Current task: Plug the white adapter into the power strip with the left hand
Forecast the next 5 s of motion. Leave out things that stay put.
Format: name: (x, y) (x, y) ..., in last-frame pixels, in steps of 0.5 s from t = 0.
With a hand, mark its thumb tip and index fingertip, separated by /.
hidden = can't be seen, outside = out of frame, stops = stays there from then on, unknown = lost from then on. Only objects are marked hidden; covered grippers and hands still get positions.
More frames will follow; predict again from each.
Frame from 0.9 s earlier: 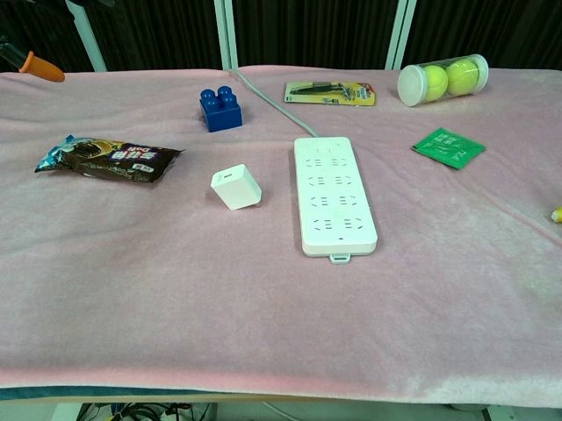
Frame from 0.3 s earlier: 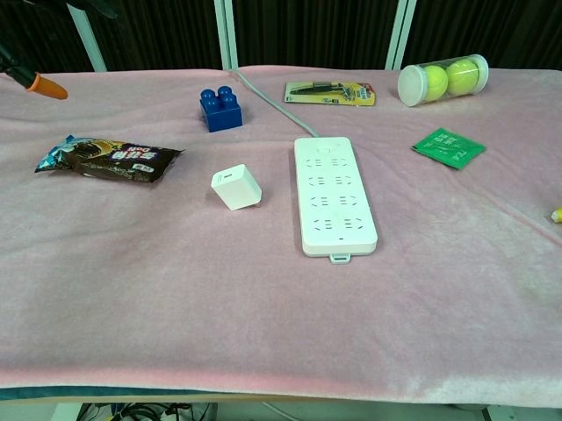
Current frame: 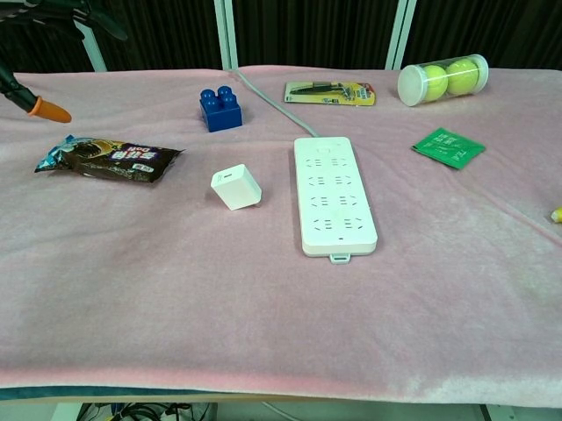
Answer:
white adapter: (236, 187) (236, 187) (236, 187) (236, 187) (236, 187) (238, 188) (243, 168) (244, 137) (264, 115) (297, 125) (313, 132)
five-fingered robot hand: (69, 118)/(125, 38) (81, 166)/(124, 110) (159, 175)/(190, 133) (214, 185)/(237, 148) (229, 191)/(247, 163) (233, 196)/(245, 169) (239, 177)/(250, 150) (241, 144)/(254, 120) (263, 119)/(279, 97) (297, 128)/(313, 107) (314, 135)/(330, 113)

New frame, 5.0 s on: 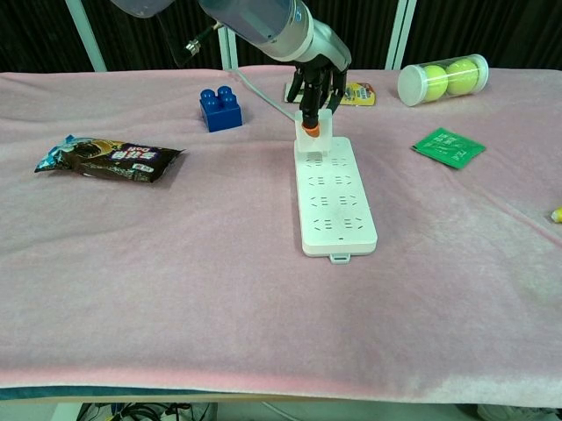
white adapter: (313, 132) (313, 139) (307, 140) (307, 142) (310, 142) (313, 144) (310, 147) (311, 150) stops
five-fingered robot hand: (314, 134)/(330, 112) (313, 143)/(329, 121) (308, 144)/(324, 122) (308, 146)/(323, 124) (312, 148)/(328, 125) (315, 154)/(332, 131) (313, 160)/(329, 139) (316, 166)/(330, 148) (322, 172)/(334, 157) (322, 175)/(342, 153) (296, 151)/(336, 110)

